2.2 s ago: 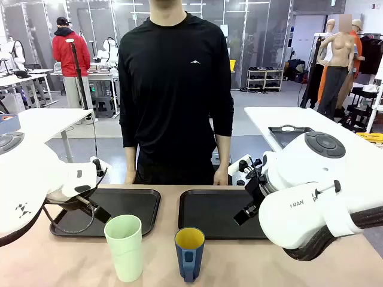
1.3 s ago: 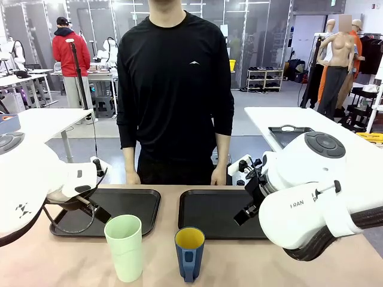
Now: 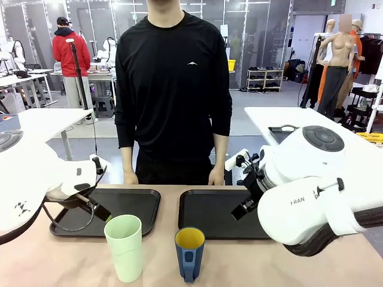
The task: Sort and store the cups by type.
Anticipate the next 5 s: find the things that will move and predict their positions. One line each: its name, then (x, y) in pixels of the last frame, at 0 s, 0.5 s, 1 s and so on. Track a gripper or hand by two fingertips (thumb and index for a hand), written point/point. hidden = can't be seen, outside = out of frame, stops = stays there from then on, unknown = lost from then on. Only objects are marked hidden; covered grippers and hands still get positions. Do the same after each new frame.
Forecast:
hand on the left: (138, 185)/(134, 191) (138, 185)/(134, 191) (138, 185)/(134, 191) (137, 185)/(133, 191) (136, 185)/(133, 191) (136, 184)/(132, 191) (122, 135)/(116, 143) (141, 155)/(126, 177) (143, 176)/(128, 201) (141, 179)/(125, 204) (143, 179)/(125, 204)
hand on the right: (209, 185)/(215, 191) (209, 185)/(214, 191) (208, 185)/(214, 191) (207, 185)/(214, 191) (207, 185)/(213, 191) (206, 185)/(212, 191) (207, 185)/(212, 191) (208, 182)/(213, 186) (204, 175)/(206, 180) (202, 178)/(203, 183) (209, 183)/(214, 186)
robot's left gripper: (108, 217)/(89, 204) (99, 171)/(77, 159) (97, 163)/(74, 150) (87, 168)/(64, 156) (74, 195)/(51, 187) (75, 200)/(51, 194) stops
robot's right gripper: (256, 196)/(235, 211) (261, 142)/(237, 160) (265, 137)/(239, 155) (280, 142)/(254, 158) (307, 175)/(281, 185) (305, 186)/(280, 194) stops

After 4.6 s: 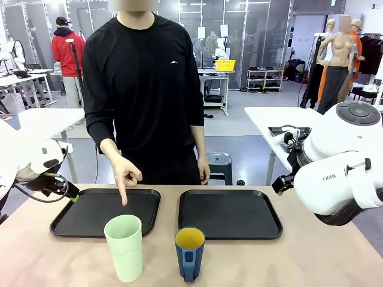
hand on the left: (141, 179)/(124, 204) (144, 179)/(126, 204) (145, 181)/(126, 206) (146, 181)/(127, 205) (148, 179)/(129, 202) (149, 177)/(130, 200) stops
hand on the right: (202, 179)/(203, 184) (211, 184)/(217, 187) stops
robot's left gripper: (75, 199)/(52, 193) (73, 200)/(51, 193) (53, 206)/(39, 190) (35, 228)/(39, 204) (28, 234)/(36, 210) (43, 242)/(52, 219) (71, 240)/(79, 217) (80, 242)/(93, 218) (86, 238)/(97, 214) (85, 241)/(97, 217) (85, 256)/(100, 232)

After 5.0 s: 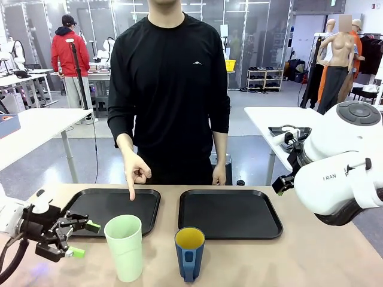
light green cup: (124, 248) (124, 248) (124, 248) (125, 249) (127, 249) (127, 249) (128, 250) (129, 250) (130, 247) (126, 238) (115, 226)
hand on the left: (150, 177)/(132, 200) (151, 176)/(134, 199) (152, 176)/(136, 199) (153, 176)/(137, 199) (153, 177)/(136, 200) (153, 178)/(136, 201) (153, 178)/(136, 202) (152, 178)/(135, 202) (151, 170)/(140, 184) (148, 165)/(143, 171) (142, 173)/(139, 179)
robot's left gripper: (85, 256)/(100, 232) (92, 260)/(107, 236) (101, 259)/(116, 236) (108, 258)/(124, 234) (115, 260)/(131, 237) (120, 263)/(136, 239) (123, 265)/(140, 242) (132, 266)/(146, 246) (134, 264)/(146, 246) (128, 243)/(139, 224) (108, 220)/(117, 202)

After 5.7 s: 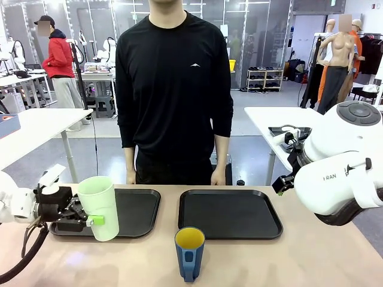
light green cup: (100, 208) (100, 208) (100, 208) (100, 208) (100, 209) (113, 202) (145, 189) (181, 181) (201, 179) (210, 179) (211, 181)
hand on the left: (135, 184)/(132, 191) (134, 183)/(131, 190) (132, 183)/(129, 190) (127, 182)/(124, 189) (123, 182)/(120, 188) (127, 182)/(124, 188) (131, 182)/(127, 189) stops
hand on the right: (212, 185)/(217, 191) (207, 129)/(214, 131) (202, 91)/(213, 97) (198, 158)/(211, 180) (199, 155)/(211, 177) (202, 155)/(212, 177) (205, 155)/(214, 178) stops
robot's left gripper: (105, 221)/(115, 203) (106, 221)/(115, 203) (106, 221)/(115, 203) (106, 221)/(115, 203) (106, 221)/(115, 203) (112, 218)/(122, 200) (153, 200)/(160, 184) (191, 192)/(195, 178) (213, 189)/(214, 175) (220, 188)/(220, 175) (219, 189)/(219, 176)

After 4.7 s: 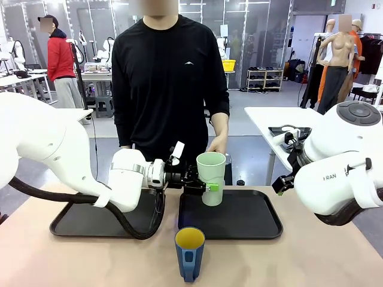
light green cup: (211, 179) (211, 184) (209, 195) (208, 195) (207, 196) (206, 196) (205, 197) stops
hand on the right: (206, 155)/(215, 178) (206, 155)/(215, 178) (205, 155)/(214, 178) (207, 162)/(214, 179) (208, 169)/(214, 180) (210, 176)/(214, 182) (211, 177)/(216, 183) stops
robot's left gripper: (219, 188)/(220, 175) (218, 194)/(219, 182) (216, 205)/(217, 192) (215, 208)/(216, 195) (212, 211)/(213, 197) (205, 206)/(206, 192) (193, 210)/(194, 196) (169, 208)/(169, 192) (160, 204)/(160, 188) (161, 204)/(161, 188) (156, 205)/(156, 189)

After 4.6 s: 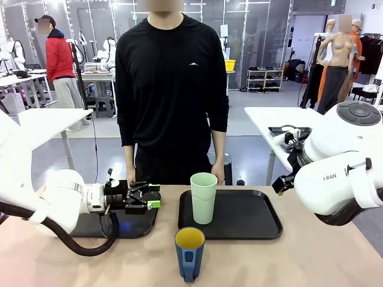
hand on the left: (135, 182)/(132, 189) (135, 182)/(132, 189) (134, 182)/(131, 188) (133, 181)/(130, 188) (133, 180)/(130, 186) (125, 182)/(123, 188) (123, 182)/(121, 188) (127, 181)/(125, 187) (131, 180)/(129, 186) stops
hand on the right: (212, 179)/(218, 185) (212, 179)/(217, 185) (211, 179)/(217, 185) (195, 121)/(203, 132) (176, 73)/(189, 78) (172, 152)/(183, 183) (170, 157)/(182, 187) (173, 158)/(184, 188) (176, 158)/(187, 190) stops
robot's left gripper: (161, 204)/(160, 188) (149, 207)/(149, 190) (93, 228)/(95, 205) (71, 234)/(73, 212) (67, 235)/(70, 213) stops
robot's right gripper: (305, 184)/(279, 192) (305, 184)/(279, 192) (305, 184)/(279, 192) (305, 184)/(279, 192) (305, 184)/(279, 192) (305, 184)/(279, 192) (305, 184)/(279, 192) (305, 185)/(279, 193) (300, 187)/(285, 206) (312, 192)/(312, 216) (315, 192)/(315, 217)

